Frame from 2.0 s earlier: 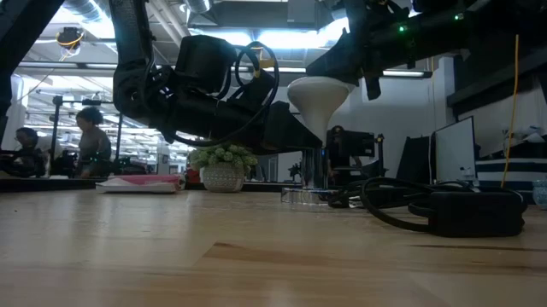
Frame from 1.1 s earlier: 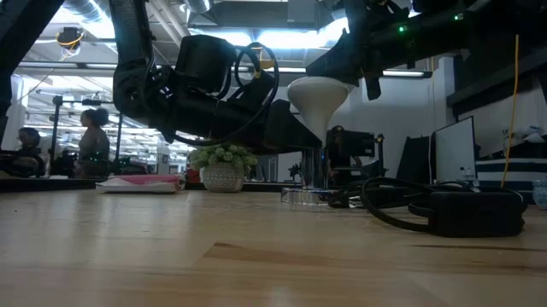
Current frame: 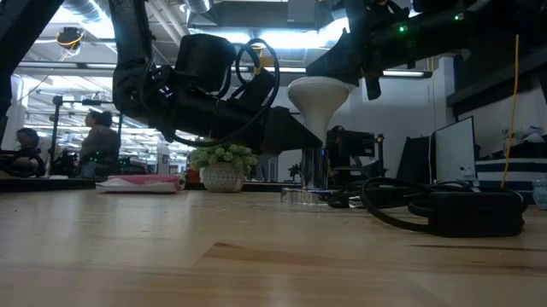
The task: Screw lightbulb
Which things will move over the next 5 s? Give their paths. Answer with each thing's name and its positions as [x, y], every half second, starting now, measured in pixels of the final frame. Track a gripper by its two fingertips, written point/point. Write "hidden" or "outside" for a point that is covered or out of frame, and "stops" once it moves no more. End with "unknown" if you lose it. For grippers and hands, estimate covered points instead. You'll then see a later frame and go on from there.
black power cord with switch: [432, 206] [432, 206] [432, 206] [432, 206] [432, 206] [432, 206] [432, 206] [432, 206] [432, 206] [432, 206] [459, 201]
robot's left gripper: [314, 148]/[322, 149] [314, 144]/[325, 143] [317, 138]/[328, 137] [314, 137]/[326, 137] [314, 130]/[326, 128] stops
robot's right gripper: [309, 62]/[310, 64] [309, 62]/[310, 64] [309, 62]/[310, 64] [309, 63]/[310, 64] [310, 64]/[310, 66] [309, 63]/[310, 64] [310, 55]/[311, 56] [320, 28]/[321, 30] [364, 125]/[364, 126] [396, 191]/[395, 192] [435, 194]/[435, 194]

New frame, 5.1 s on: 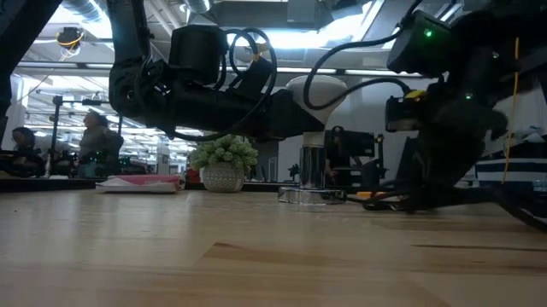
robot's right gripper: [430, 196]/[430, 196] [401, 182]/[401, 182] [380, 166]/[380, 165] [391, 78]/[391, 78] [392, 83]/[392, 84] [372, 152]/[372, 152] [385, 168]/[385, 168] [380, 147]/[381, 148] [378, 185]/[379, 186] [375, 194]/[376, 195] [380, 188]/[381, 189]

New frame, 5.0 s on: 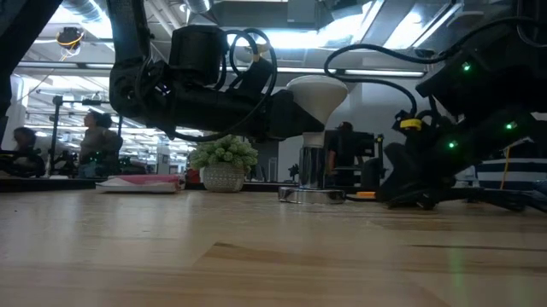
black power cord with switch: [463, 197] [465, 196] [465, 196] [463, 197] [445, 196] [423, 195] [450, 195] stops
robot's right gripper: [380, 188]/[381, 189] [373, 174]/[374, 174] [364, 165]/[364, 166] [377, 194]/[378, 194] [356, 190]/[358, 190] [342, 186]/[343, 186] [341, 165]/[342, 165] [359, 159]/[360, 160] [359, 159]/[359, 160] [337, 183]/[338, 185] [347, 190]/[348, 191]

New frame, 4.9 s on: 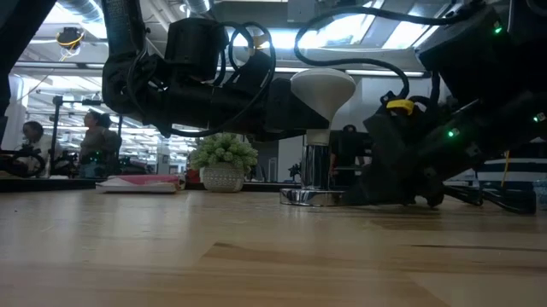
black power cord with switch: [450, 195] [450, 195] [450, 195] [450, 195] [450, 195] [452, 195] [451, 195] [444, 195] [429, 194] [416, 194] [416, 194]
robot's right gripper: [347, 190]/[348, 190] [343, 187]/[345, 188] [347, 189]/[348, 190] [343, 189]/[345, 190] [342, 189]/[343, 189] [345, 183]/[347, 183] [344, 191]/[345, 192] [344, 183]/[345, 184] [343, 184]/[345, 184] [350, 177]/[352, 178] [344, 168]/[345, 169]

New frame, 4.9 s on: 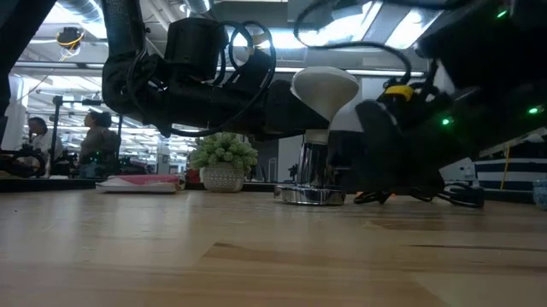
black power cord with switch: [416, 194] [416, 194] [402, 193] [382, 191] [373, 190] [372, 190] [359, 190] [307, 187] [274, 187] stops
robot's right gripper: [344, 171]/[345, 172] [339, 178]/[340, 179] [346, 185]/[347, 186] [346, 171]/[347, 172] [340, 154]/[341, 155] [330, 184]/[332, 184] [334, 185]/[336, 186] [344, 183]/[346, 184] [347, 177]/[349, 178] [339, 142]/[340, 143] [316, 158]/[317, 159]

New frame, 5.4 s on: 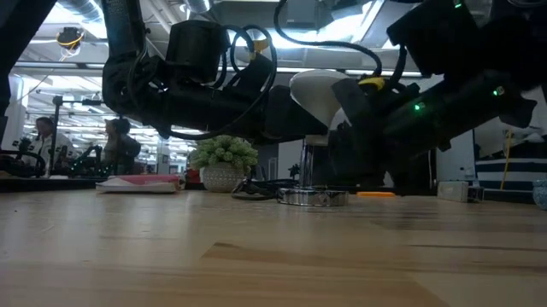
black power cord with switch: [270, 188] [270, 189] [270, 189] [266, 188] [250, 191] [249, 191] [249, 191] [245, 191] [220, 194] [213, 194] [211, 194]
robot's left gripper: [320, 136]/[328, 134] [320, 136]/[328, 134] [319, 136]/[328, 134] [320, 135]/[328, 133] [320, 137]/[328, 135] [320, 137]/[328, 135] [319, 138]/[328, 137] [319, 140]/[327, 138] [318, 144]/[326, 143] stops
robot's right gripper: [315, 166]/[316, 167] [317, 173]/[319, 174] [327, 179]/[328, 180] [334, 175]/[336, 176] [336, 164]/[338, 165] [337, 152]/[338, 153] [345, 193]/[346, 194] [351, 190]/[353, 190] [350, 185]/[352, 186] [343, 155]/[344, 156] [333, 162]/[334, 163]

